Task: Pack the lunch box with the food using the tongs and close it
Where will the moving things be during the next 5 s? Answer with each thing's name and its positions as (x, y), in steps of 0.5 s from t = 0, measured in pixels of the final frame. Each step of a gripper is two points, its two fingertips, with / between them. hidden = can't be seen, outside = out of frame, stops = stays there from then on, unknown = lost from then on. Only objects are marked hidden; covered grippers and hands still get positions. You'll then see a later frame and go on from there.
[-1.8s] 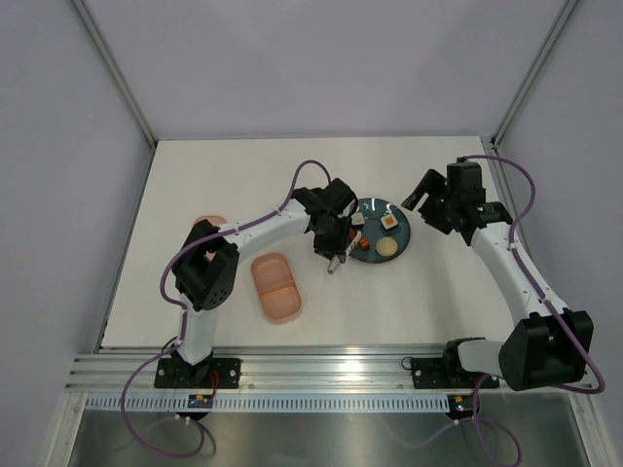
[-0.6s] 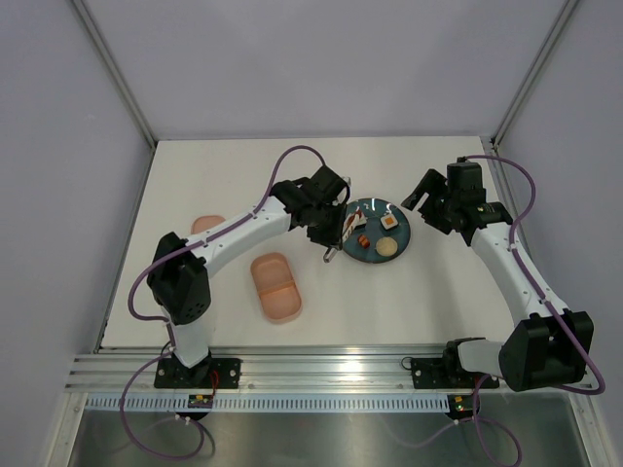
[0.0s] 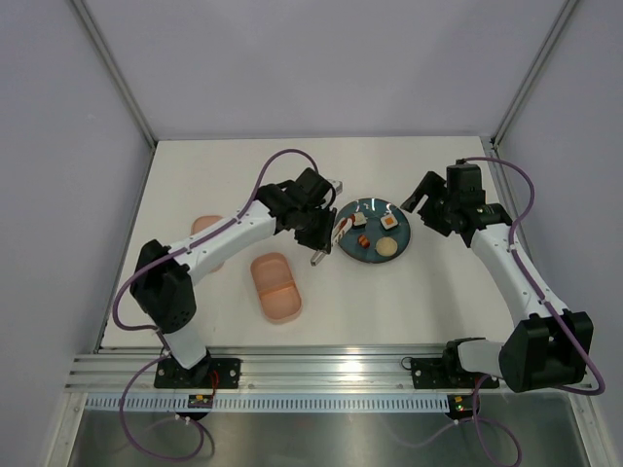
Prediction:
metal tongs with white tips: (332, 239) (324, 227) (315, 225) (305, 228) (303, 232) (302, 218) (300, 214) stops
pink two-compartment lunch box: (276, 287) (276, 287) (276, 287) (276, 287) (276, 287) (276, 287) (276, 287) (285, 283) (304, 275) (317, 270) (319, 270)
orange-brown fried food piece: (345, 223) (339, 208) (329, 207) (318, 210) (316, 216) (316, 201) (312, 195) (309, 193) (309, 193) (310, 194) (308, 198)
robot's left gripper: (323, 249)/(329, 250) (315, 236)/(321, 238) (306, 231)/(312, 232) (294, 237)/(300, 239) (293, 239)/(299, 240) (293, 226)/(299, 227) (291, 223)/(296, 224) stops
robot's right gripper: (403, 206)/(425, 221) (359, 238)/(381, 245) (297, 290)/(317, 286) (296, 291)/(304, 290) (291, 292)/(307, 290) (285, 299)/(301, 296) (291, 298)/(305, 296) (308, 296)/(308, 296) (329, 288)/(329, 288) (343, 281)/(343, 281) (334, 278)/(349, 276)

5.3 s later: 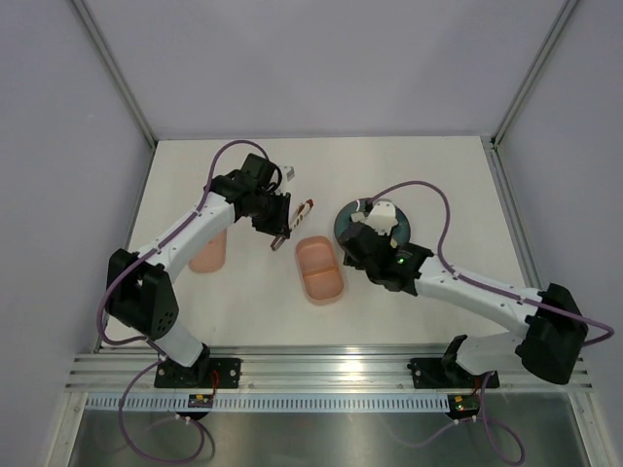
metal tongs with white tips: (291, 225) (290, 251) (291, 263) (293, 264) (300, 248) (320, 234) (333, 242) (340, 251) (343, 252) (345, 251) (348, 254)
orange-brown fried food piece: (305, 206) (306, 232) (308, 249) (312, 260) stops
robot's left gripper: (282, 234)/(288, 235) (277, 256)/(283, 258) (281, 273)/(286, 275) (283, 274)/(291, 277) (290, 258)/(296, 260) (313, 239)/(319, 242) (322, 247)/(330, 251) (326, 253)/(335, 259) (329, 257)/(338, 262) (331, 252)/(340, 259) (335, 255)/(343, 262)
robot's right gripper: (350, 250)/(369, 251) (387, 244)/(407, 250) (386, 246)/(405, 251) (385, 246)/(404, 251) (386, 246)/(406, 251) (405, 238)/(424, 246) stops

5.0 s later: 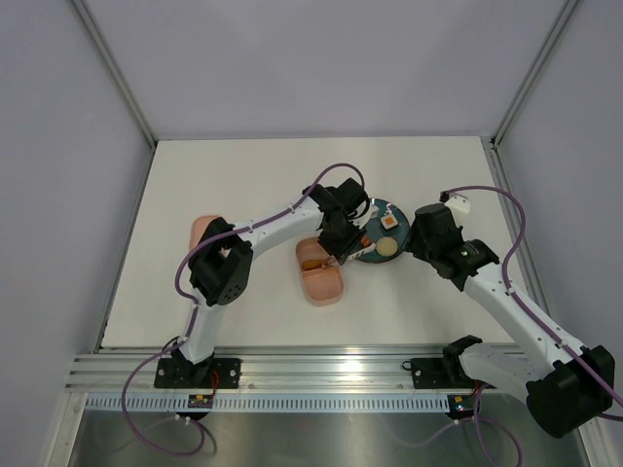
metal tongs with white tips: (349, 254) (344, 252) (340, 248) (333, 244) (300, 257) (301, 261) (301, 261) (312, 242) (336, 230) (339, 233) (340, 233)
small red sausage: (365, 241) (363, 239) (360, 235) (354, 230) (318, 240) (319, 244) (320, 249) stops
robot's left gripper: (334, 256)/(343, 262) (333, 256)/(338, 260) (332, 249)/(338, 254) (323, 249)/(328, 253) (289, 263)/(296, 266) (289, 267)/(295, 271) (288, 266)/(297, 271) (301, 243)/(308, 247) (324, 235)/(332, 240) (321, 239)/(330, 245) (324, 240)/(333, 246)

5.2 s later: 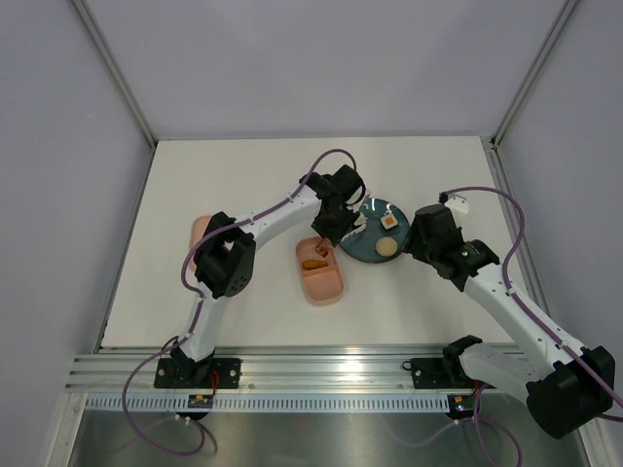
metal tongs with white tips: (341, 233) (342, 232) (341, 230) (339, 226) (325, 240) (301, 275) (301, 283) (303, 290) (302, 286) (303, 280) (305, 277)
white sushi piece with pale centre: (358, 220) (359, 220) (359, 219) (355, 217) (342, 228) (323, 261) (319, 276) (317, 290) stops
robot's left gripper: (326, 238)/(335, 244) (327, 236)/(337, 243) (329, 235)/(336, 241) (327, 228)/(335, 234) (311, 242)/(319, 247) (287, 276)/(294, 283) (288, 289)/(296, 295) (290, 289)/(299, 297) (292, 287)/(299, 294) (293, 280)/(303, 290) (296, 276)/(306, 285)

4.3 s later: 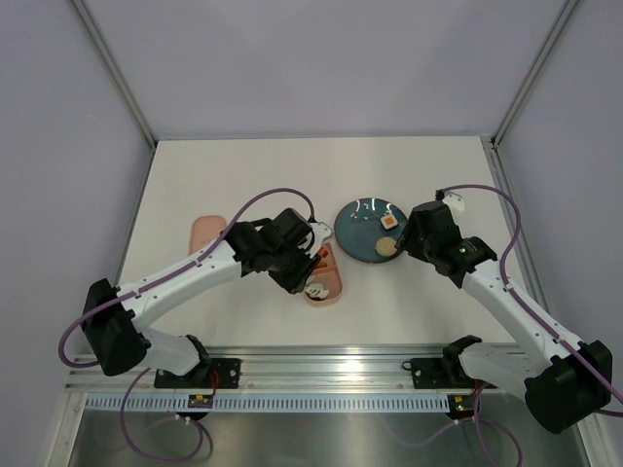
metal tongs with white tips: (303, 281) (305, 278) (307, 271) (309, 261) (313, 240) (316, 210) (311, 184) (276, 189) (271, 203) stops
robot's left gripper: (293, 281)/(302, 289) (294, 280)/(303, 289) (299, 275)/(305, 280) (304, 264)/(310, 268) (313, 243)/(318, 248) (346, 215)/(351, 219) (306, 185)/(311, 186) (275, 185)/(281, 185) (259, 201)/(289, 200) (235, 197)/(268, 194) (201, 238)/(225, 231)

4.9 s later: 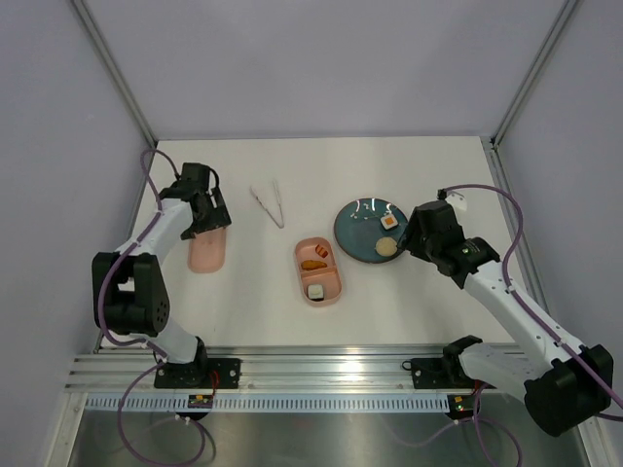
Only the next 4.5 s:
pink lunch box lid: (207, 244) (207, 244) (207, 244) (212, 239) (224, 230) (236, 228) (244, 229) (245, 230) (243, 228) (265, 231)
robot's left gripper: (196, 236)/(223, 226) (213, 252)/(227, 250) (217, 251)/(227, 250) (227, 247)/(227, 247) (236, 224)/(237, 224) (248, 227)/(248, 227) (254, 227)/(254, 227) (255, 228)/(255, 228) (255, 228)/(255, 228) (233, 235)/(260, 231)
robot's right gripper: (402, 239)/(422, 247) (399, 239)/(419, 247) (397, 237)/(417, 245) (399, 236)/(418, 244) (390, 237)/(410, 245) (360, 233)/(378, 240) (292, 205)/(308, 216) (256, 202)/(271, 215) (253, 218)/(255, 219) (274, 220)/(276, 221)

